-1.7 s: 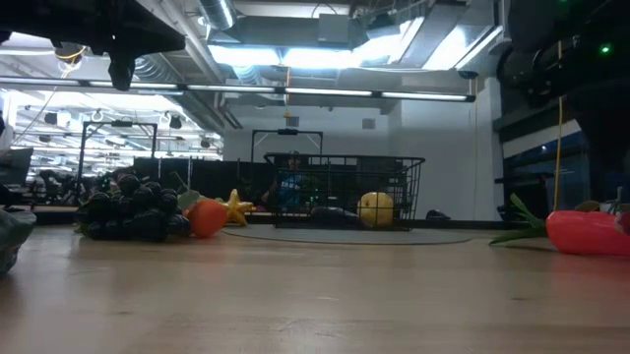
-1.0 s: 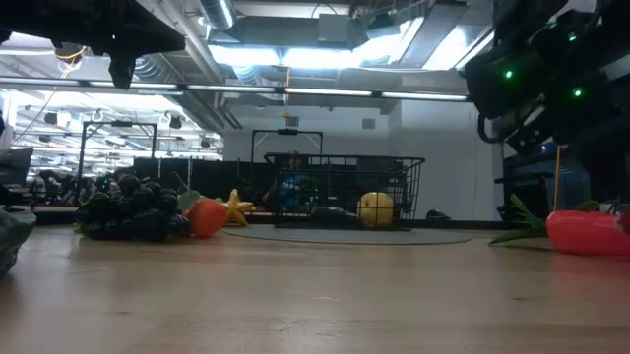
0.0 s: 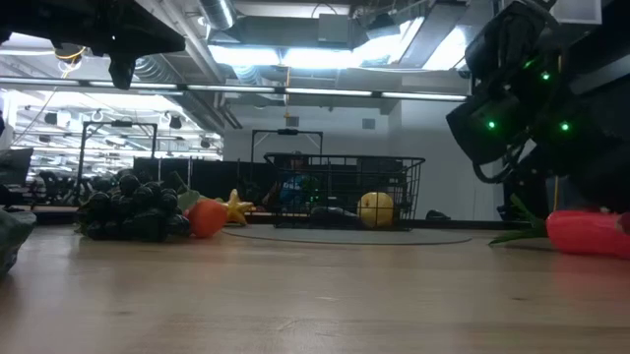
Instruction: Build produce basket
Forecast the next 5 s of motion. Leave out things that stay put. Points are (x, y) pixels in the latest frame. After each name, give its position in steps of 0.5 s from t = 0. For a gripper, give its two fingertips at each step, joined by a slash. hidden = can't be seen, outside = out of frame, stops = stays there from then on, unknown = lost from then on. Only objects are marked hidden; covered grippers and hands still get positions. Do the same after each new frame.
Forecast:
orange tangerine cluster with leaves: (600, 219) (479, 155) (371, 102) (328, 158) (327, 208) (328, 212) stops
red carrot with green top: (585, 232) (585, 232) (585, 232) (585, 232) (585, 232) (585, 232) (585, 232) (586, 232) (539, 203) (448, 145) (364, 96)
robot's right gripper: outside (494, 161)/(494, 161) (360, 83)/(360, 83) (329, 91)/(333, 91) (340, 97)/(349, 102) (467, 119)/(476, 120) (555, 188)/(555, 183) (591, 215)/(596, 211) (590, 257)/(599, 251) (418, 143)/(422, 139) (334, 81)/(338, 80)

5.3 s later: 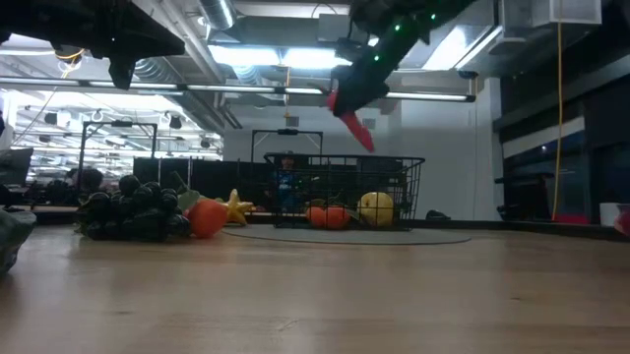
red carrot with green top: (346, 116) (300, 185) (294, 208) stops
yellow starfruit: (233, 208) (233, 208) (233, 208) (233, 208) (233, 208) (233, 208) (233, 208) (232, 208) (227, 208) (219, 208) (226, 184)
robot's left gripper: (185, 46)/(185, 44) (185, 46)/(185, 44) (185, 46)/(185, 44) (185, 46)/(185, 44) (203, 4)/(203, 1) (220, 66)/(229, 63) (231, 152)/(241, 150) (227, 179)/(238, 179) (224, 194)/(234, 194) (210, 197)/(216, 198) (217, 189)/(217, 189)
robot's right gripper: (334, 114)/(340, 114) (315, 122)/(329, 122) (326, 131)/(340, 129) (389, 120)/(403, 105) (465, 132)/(482, 117) (511, 169)/(523, 151) (495, 194)/(513, 178) (473, 197)/(491, 184) (471, 197)/(490, 184) stops

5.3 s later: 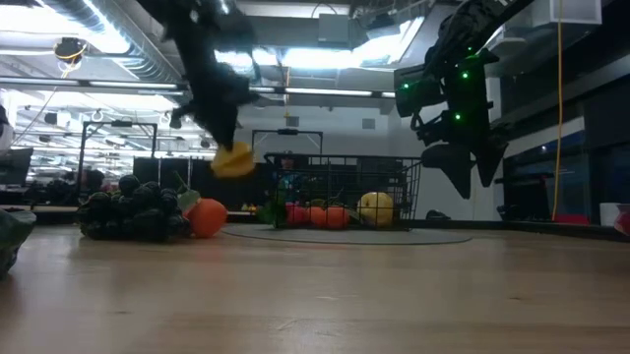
yellow starfruit: (233, 160) (307, 95) (300, 194) stops
orange tangerine cluster with leaves: (201, 215) (201, 215) (201, 215) (201, 215) (201, 215) (201, 215) (201, 215) (212, 216) (222, 216) stops
robot's left gripper: (229, 147)/(229, 147) (299, 90)/(299, 89) (297, 112)/(307, 108) (266, 117)/(272, 110) (209, 136)/(214, 132) (190, 157)/(191, 156) (183, 179)/(184, 179) (184, 192)/(185, 193) (207, 191)/(209, 193) (210, 190)/(214, 193) (227, 188)/(228, 191)

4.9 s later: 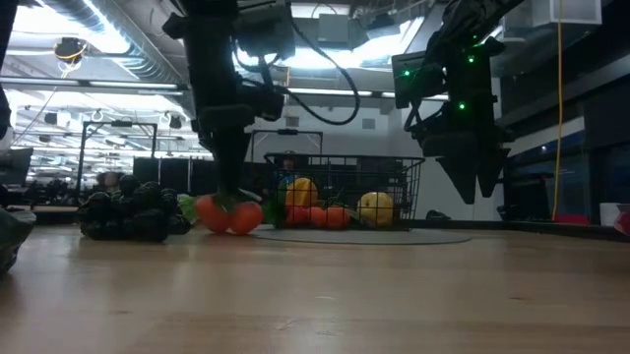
orange tangerine cluster with leaves: (227, 214) (224, 214) (232, 199) (240, 184) (280, 128) (316, 87) (322, 158) (326, 204) stops
robot's left gripper: (232, 187)/(234, 190) (215, 196)/(216, 198) (218, 207)/(220, 211) (219, 206)/(219, 206) (270, 125)/(270, 125) (314, 75)/(314, 75) (311, 100)/(317, 99) (286, 107)/(291, 107) (196, 118)/(192, 117) (168, 100)/(155, 91) (118, 72)/(99, 60)

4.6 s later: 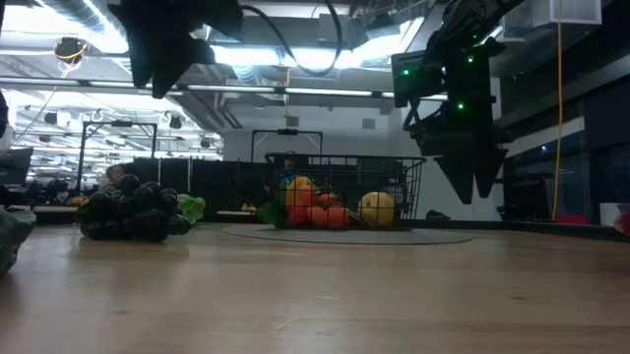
bunch of dark grapes: (133, 211) (133, 211) (133, 211) (133, 211) (132, 211) (131, 211) (162, 180) (272, 64) (310, 84) (322, 101) (322, 107)
robot's left gripper: (159, 97)/(144, 87) (114, 61)/(96, 49) (160, 84)/(148, 73) (174, 147)/(163, 143) (182, 147)/(168, 139) (161, 215)/(136, 222) (160, 220)/(150, 223) (290, 79)/(290, 81) (325, 91)/(327, 91) (332, 110)/(339, 109) (322, 104)/(332, 104)

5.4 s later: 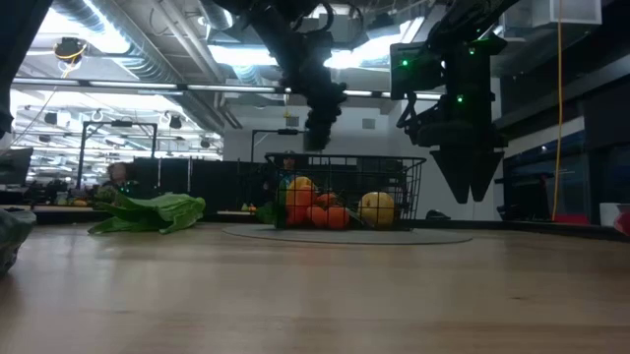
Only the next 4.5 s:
bunch of dark grapes: (322, 111) (347, 164) (366, 206) stops
robot's left gripper: (324, 106)/(333, 105) (313, 111)/(325, 109) (267, 132)/(273, 130) (201, 113)/(198, 118) (182, 67)/(180, 64) (151, 37)/(146, 28) (168, 63)/(167, 52) (211, 33)/(201, 17) (211, 31)/(201, 14) (203, 4)/outside
robot's right gripper: (461, 202)/(475, 199) (461, 202)/(475, 199) (468, 201)/(482, 201) (528, 140)/(536, 161) (583, 70)/(561, 99) (601, 8)/(572, 60) outside/(543, 47) outside/(537, 46) outside/(493, 40) (516, 8)/(476, 61)

